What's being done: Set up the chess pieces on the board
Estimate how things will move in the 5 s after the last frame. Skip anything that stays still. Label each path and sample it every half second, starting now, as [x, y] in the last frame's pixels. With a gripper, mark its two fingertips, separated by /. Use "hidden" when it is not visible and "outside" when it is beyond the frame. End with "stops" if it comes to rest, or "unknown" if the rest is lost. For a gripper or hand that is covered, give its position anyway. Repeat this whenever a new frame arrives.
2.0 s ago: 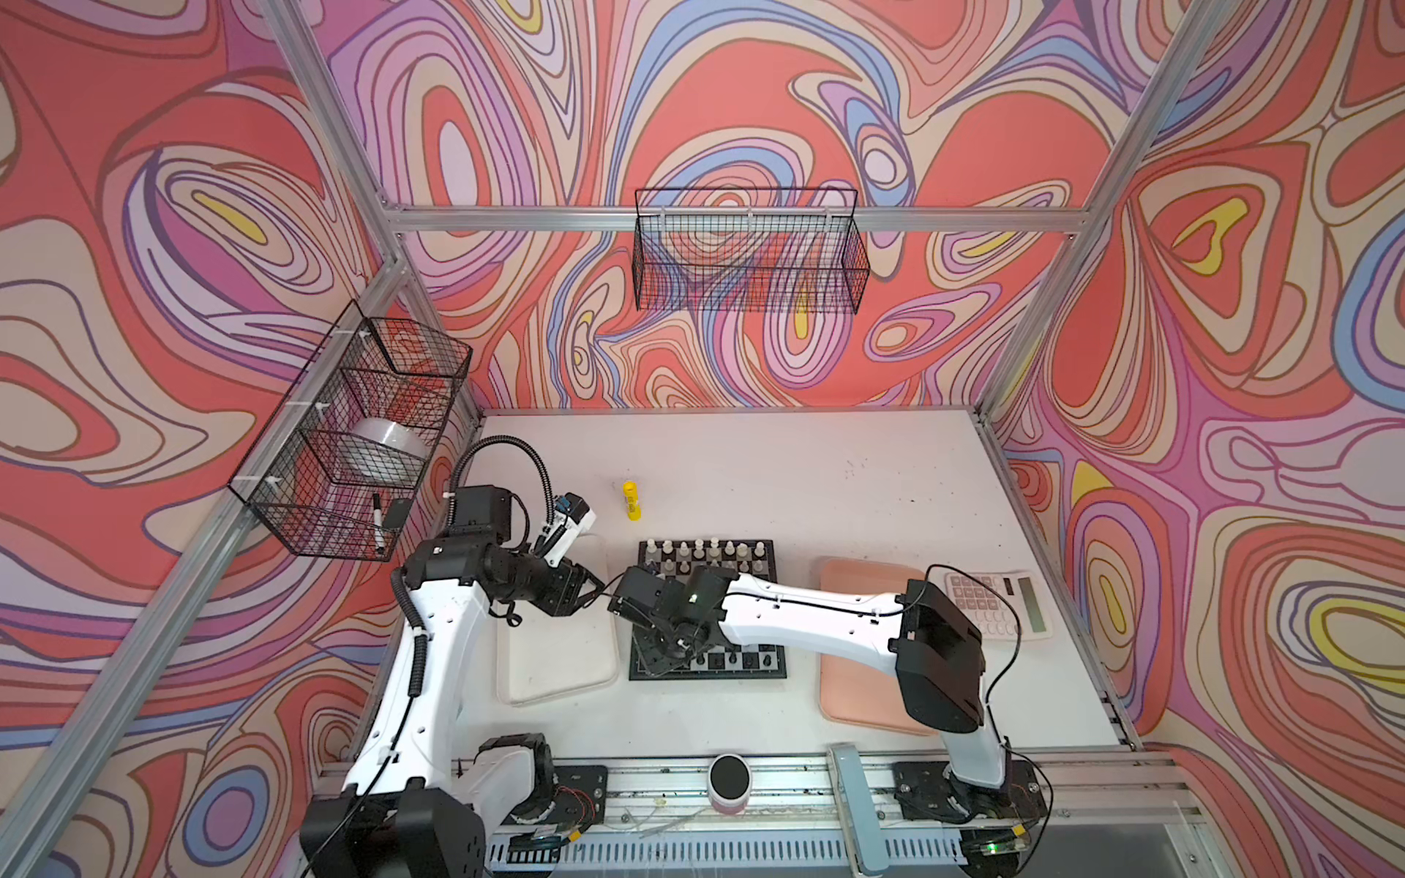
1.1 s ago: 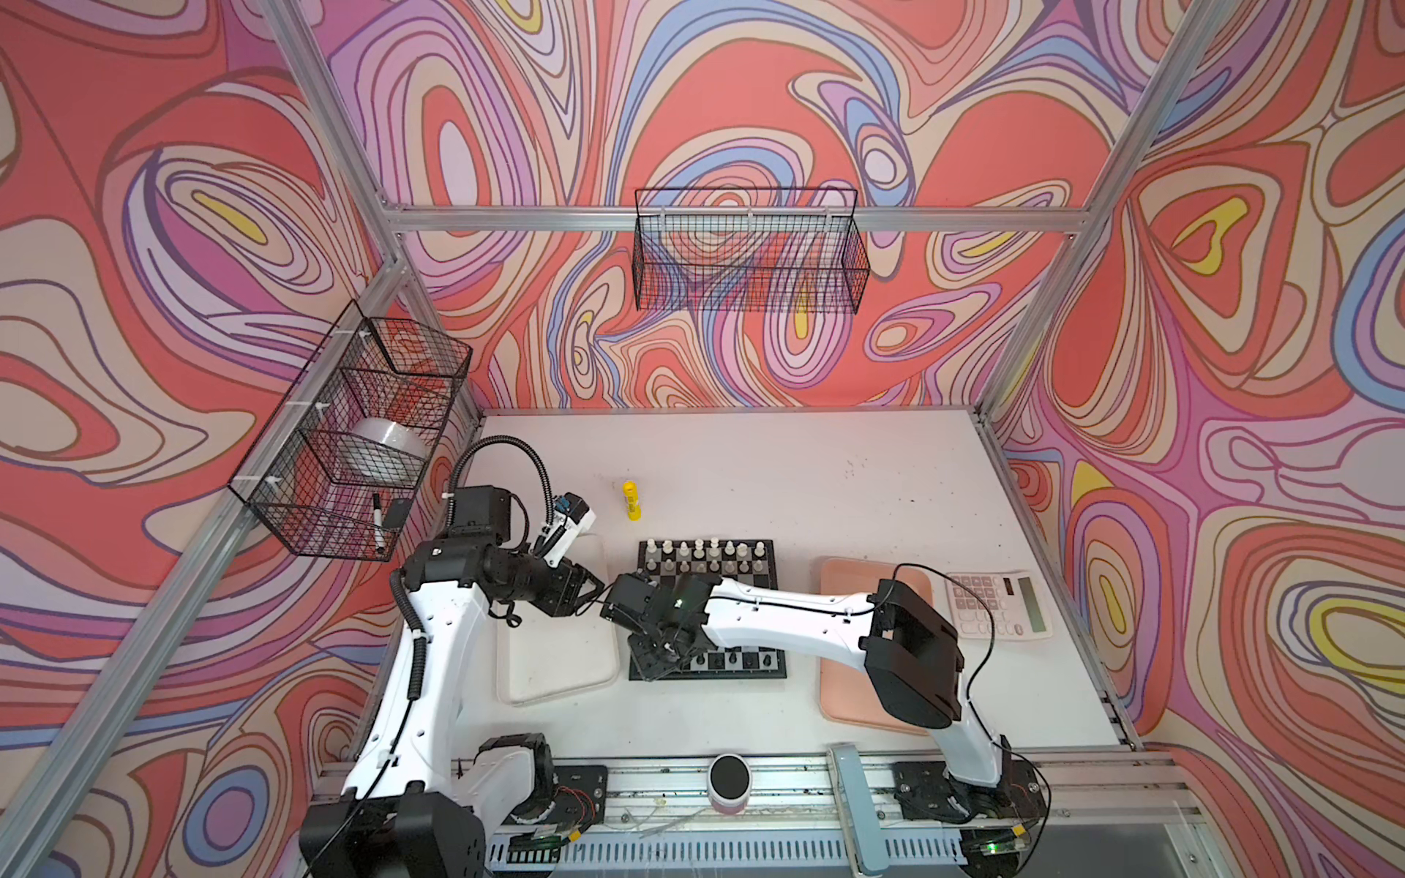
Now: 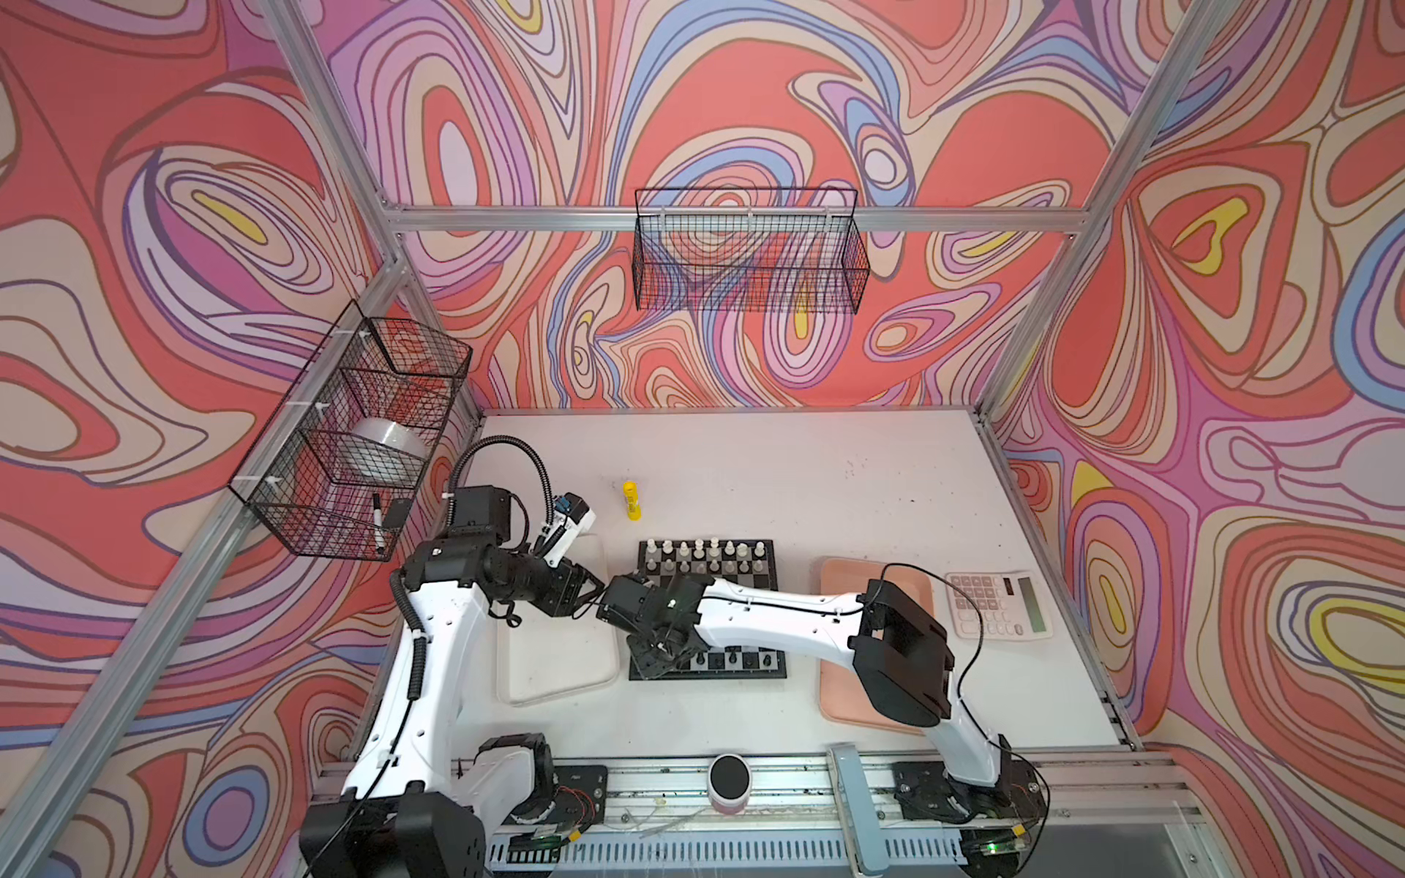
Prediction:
robot's left gripper: [579, 576]/[601, 588] [579, 576]/[601, 588] [578, 566]/[599, 579] [597, 555]/[615, 569] [653, 553]/[667, 573] [667, 561]/[680, 583] [670, 562]/[684, 585] [670, 563]/[684, 585] [670, 563]/[684, 586] [668, 565]/[682, 587] [642, 553]/[659, 572]
robot's right gripper: [656, 657]/[664, 653] [655, 658]/[666, 652] [649, 644]/[661, 639] [745, 606]/[757, 604] [846, 609]/[859, 612] [844, 620]/[859, 624] stops

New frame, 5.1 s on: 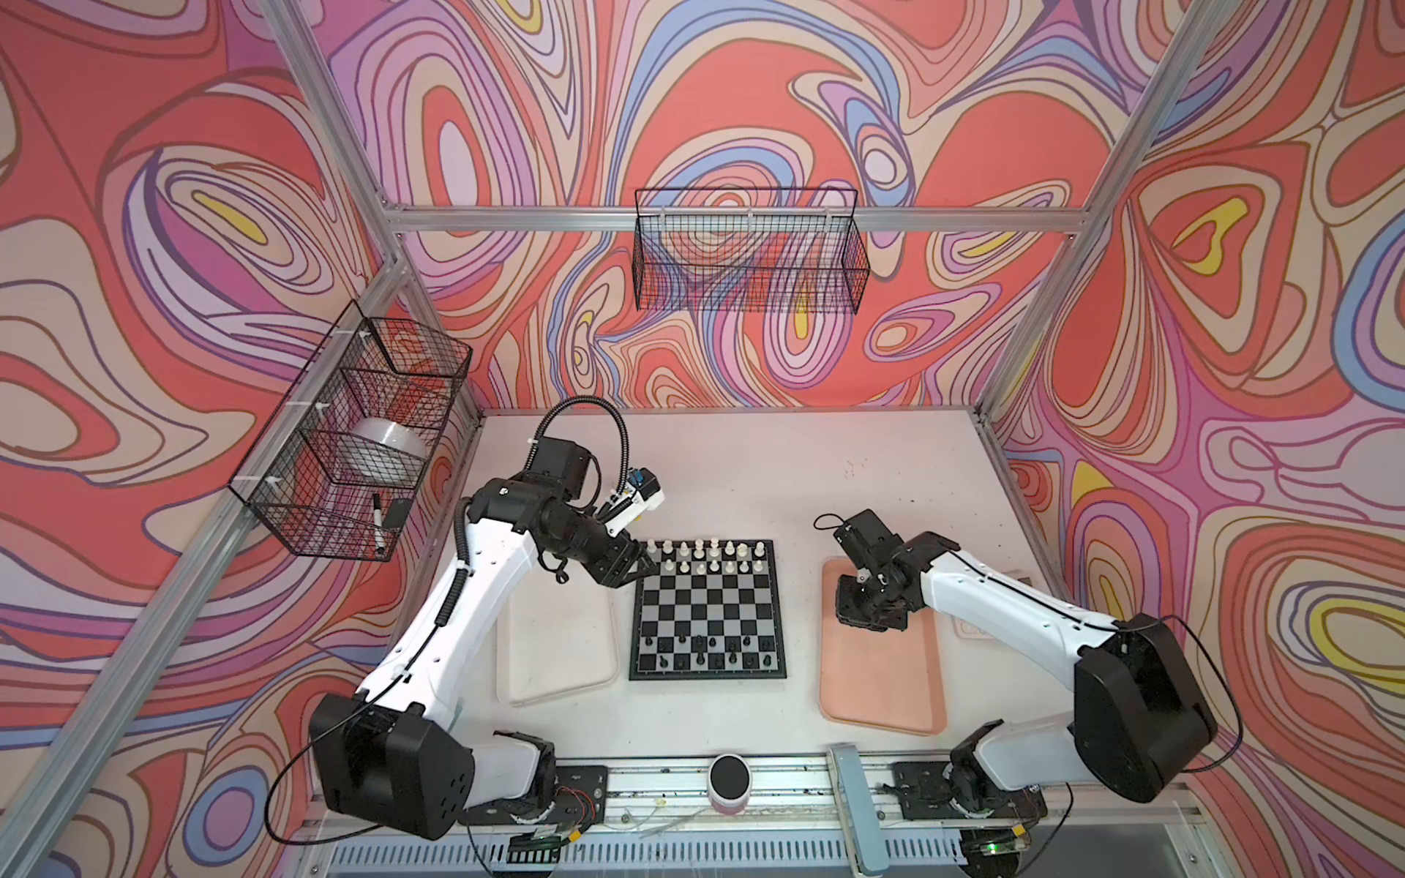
robot's left gripper: [635, 552]/[653, 570] [612, 569]/[631, 585] [588, 588]/[608, 603] [588, 589]/[608, 603] [584, 589]/[604, 603] [583, 591]/[604, 604] [583, 591]/[603, 605] [581, 590]/[601, 604] [580, 590]/[601, 604] [580, 591]/[601, 604] [582, 578]/[604, 592]
robot's right gripper: [851, 619]/[853, 620] [808, 590]/[810, 590] [733, 603]/[736, 602] [669, 639]/[672, 638] [651, 655]/[654, 654] [644, 661]/[646, 659] [643, 660]/[646, 659] [642, 662]/[646, 660] [638, 661]/[650, 655] [634, 656]/[648, 650] [637, 623]/[659, 613]

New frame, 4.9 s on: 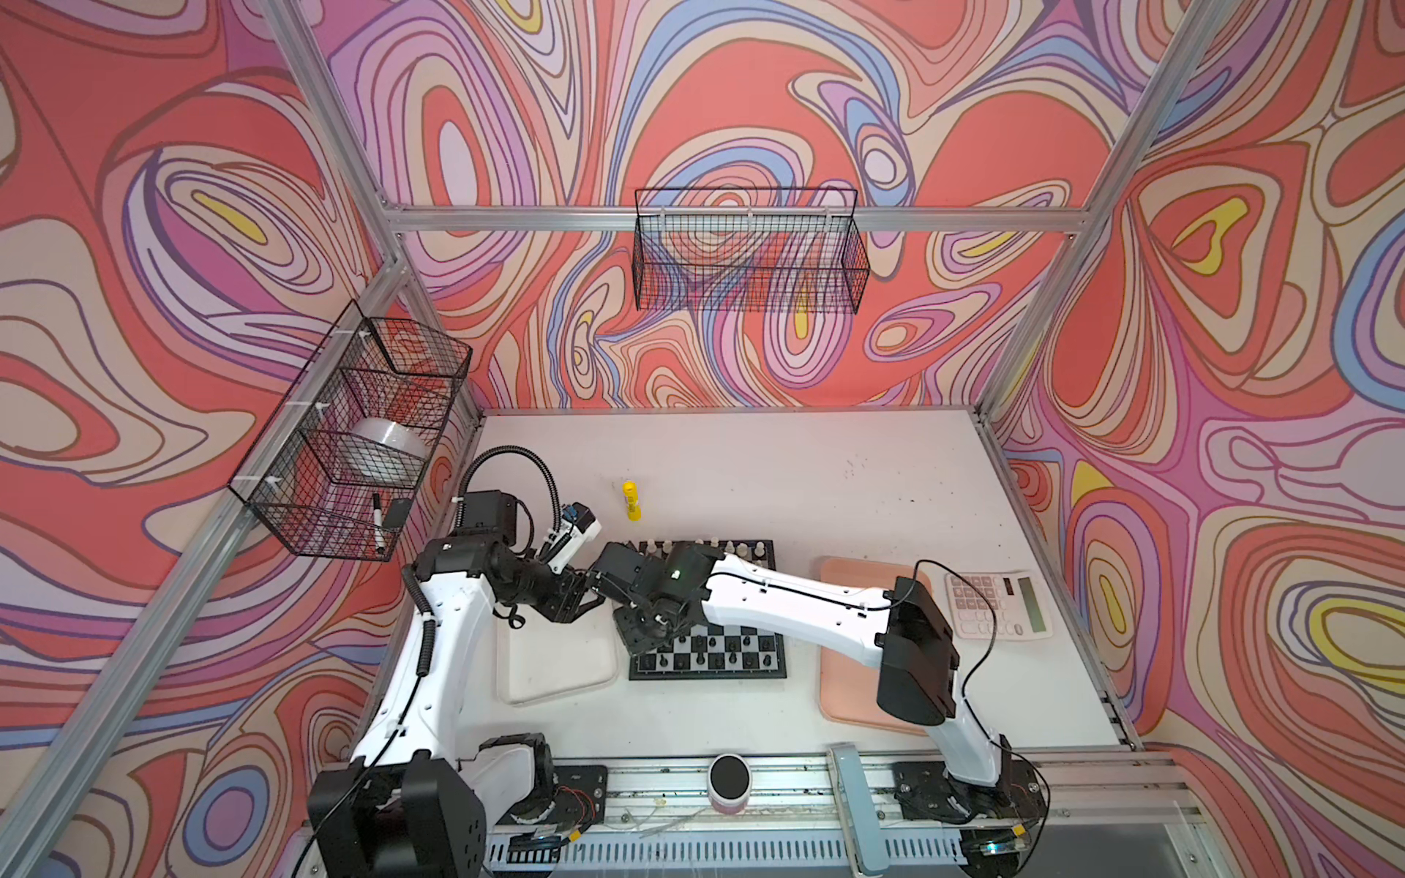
robot's left gripper: [581, 584]/[602, 598] [583, 537]/[612, 552] [565, 509]/[615, 520] [535, 535]/[589, 534] [536, 545]/[589, 544] [536, 542]/[589, 541] [534, 551]/[587, 549] [530, 549]/[583, 546] [525, 536]/[578, 529] stops
robot's right gripper: [635, 636]/[654, 627] [738, 519]/[792, 516] [841, 471]/[902, 477] [892, 491]/[953, 499] [914, 510]/[973, 522] [917, 531]/[973, 545] [911, 524]/[965, 536] [893, 521]/[944, 528] [886, 502]/[934, 505] stops

